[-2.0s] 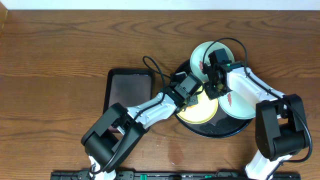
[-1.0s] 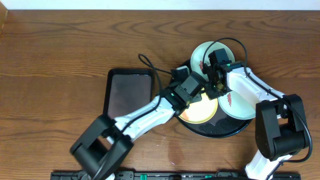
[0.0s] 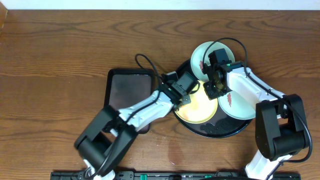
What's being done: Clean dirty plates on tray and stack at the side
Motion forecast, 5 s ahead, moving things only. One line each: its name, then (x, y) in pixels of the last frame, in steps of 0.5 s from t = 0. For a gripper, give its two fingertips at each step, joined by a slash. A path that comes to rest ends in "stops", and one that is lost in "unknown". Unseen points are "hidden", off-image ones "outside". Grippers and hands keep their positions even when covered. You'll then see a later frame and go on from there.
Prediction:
yellow plate: (195, 102) (195, 102) (196, 92) (206, 83) (212, 76) (212, 74) (209, 75) (209, 75) (220, 64) (290, 61) (279, 78)
orange and green sponge: (183, 98) (158, 88) (133, 92) (128, 97) stops
robot's left gripper: (176, 96)/(177, 96) (144, 81)/(145, 81) (120, 89)/(121, 89) (121, 93)/(122, 92) stops
robot's right gripper: (212, 92)/(212, 92) (212, 92)/(212, 92) (213, 81)/(213, 81) (230, 71)/(230, 71) (227, 64)/(227, 64) (217, 64)/(217, 64) (213, 65)/(213, 65) (210, 66)/(210, 66) (249, 58)/(249, 58) (311, 77)/(311, 77) (296, 90)/(299, 93)

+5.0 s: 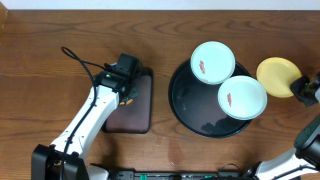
pale green plate: (213, 62) (213, 62) (213, 62) (213, 62) (213, 62) (213, 62) (212, 63) (198, 66) (193, 78) (191, 90) (196, 95)
robot's left gripper: (121, 94)/(122, 93) (121, 94)/(122, 93) (121, 94)/(122, 93) (121, 94)/(122, 93) (120, 94)/(122, 93) (120, 94)/(122, 94) (120, 94)/(122, 94) (120, 94)/(122, 94) (120, 94)/(122, 94) (121, 92)/(122, 92) (127, 91)/(128, 91)
robot's right gripper: (296, 90)/(299, 93) (288, 49)/(298, 57) (232, 52)/(245, 54) (231, 59)/(243, 60) (231, 62)/(240, 63) (231, 63)/(238, 63) (231, 64)/(232, 64) (218, 64)/(218, 64) (205, 74)/(205, 74) (210, 88)/(210, 88) (217, 89)/(217, 89)

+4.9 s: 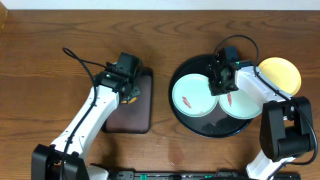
pale green plate: (195, 95) (198, 93) (201, 91) stops
orange and green sponge: (130, 96) (138, 93) (172, 89) (183, 78) (188, 85) (192, 92) (158, 90) (130, 88) (130, 88) (130, 88) (127, 97)
robot's left gripper: (125, 92)/(126, 91) (137, 91)/(138, 91) (170, 90)/(171, 89) (182, 78)/(182, 78) (197, 89)/(198, 89) (191, 89)/(192, 89) (147, 75)/(148, 75) (123, 88)/(124, 88) (127, 97)/(128, 97) (126, 87)/(127, 86) (120, 94)/(121, 93)

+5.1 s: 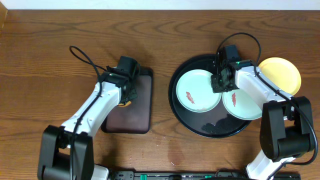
pale green plate: (199, 91) (197, 91) (195, 91) (195, 90) (195, 90) (194, 90) (194, 90) (194, 90) (194, 90) (193, 90) (194, 86)
orange and green sponge: (126, 99) (130, 81) (181, 80) (184, 86) (186, 91) (187, 90) (185, 85) (189, 91) (184, 90) (164, 83) (129, 94)
robot's left gripper: (120, 96)/(121, 96) (130, 74)/(131, 74) (180, 79)/(181, 79) (194, 85)/(194, 84) (190, 92)/(191, 92) (175, 86)/(176, 85) (186, 76)/(187, 76) (191, 90)/(192, 90) (173, 88)/(174, 87) (157, 73)/(158, 73) (114, 93)/(115, 93)
robot's right gripper: (219, 86)/(219, 86) (217, 87)/(217, 87) (216, 88)/(216, 88) (216, 87)/(216, 87) (216, 88)/(216, 88) (216, 87)/(216, 87) (216, 87)/(216, 87) (216, 87)/(216, 87) (215, 87)/(215, 87) (215, 87)/(215, 87) (215, 78)/(215, 78)

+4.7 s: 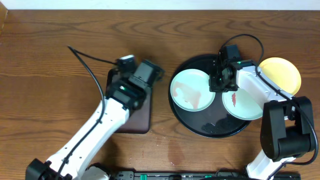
pale green plate: (193, 90) (196, 85) (202, 83) (202, 81) (202, 77) (204, 65) (203, 59) (214, 58) (206, 65) (200, 81) (198, 85)
pale green plate: (246, 98) (247, 98) (247, 99) (247, 99) (247, 100) (246, 105) stops
orange and green sponge: (153, 79) (128, 95) (127, 98) (126, 99) (126, 99) (126, 99) (126, 99) (127, 100) (128, 100) (143, 88) (166, 84)
robot's left gripper: (130, 82)/(131, 81) (115, 94)/(116, 94) (116, 94)/(117, 94) (116, 95)/(117, 94) (116, 94)/(117, 94) (116, 94)/(117, 94) (116, 94)/(117, 94) (117, 97)/(118, 97) (118, 97)/(119, 96) (140, 87)/(141, 87) (170, 83)/(171, 83)
robot's right gripper: (214, 87)/(214, 87) (223, 67)/(223, 67) (223, 64)/(233, 62) (213, 75)/(225, 73) (220, 74)/(220, 74) (226, 54)/(226, 54) (220, 50)/(220, 50) (222, 46)/(222, 46) (221, 52)/(221, 52) (224, 77)/(224, 77) (217, 82)/(217, 82)

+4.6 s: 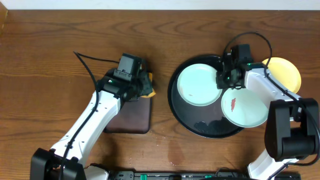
orange and green sponge: (146, 86) (171, 84) (195, 81) (194, 85) (197, 88) (205, 93) (198, 90) (189, 79) (193, 85) (195, 90) (188, 81)
robot's left gripper: (145, 86)/(146, 86) (177, 83)/(178, 83) (192, 81)/(193, 80) (188, 86)/(189, 86) (186, 84)/(187, 84) (199, 94)/(200, 94) (188, 90)/(189, 90) (177, 69)/(177, 69) (195, 86)/(196, 86) (190, 90)/(191, 90) (179, 79)/(180, 79)

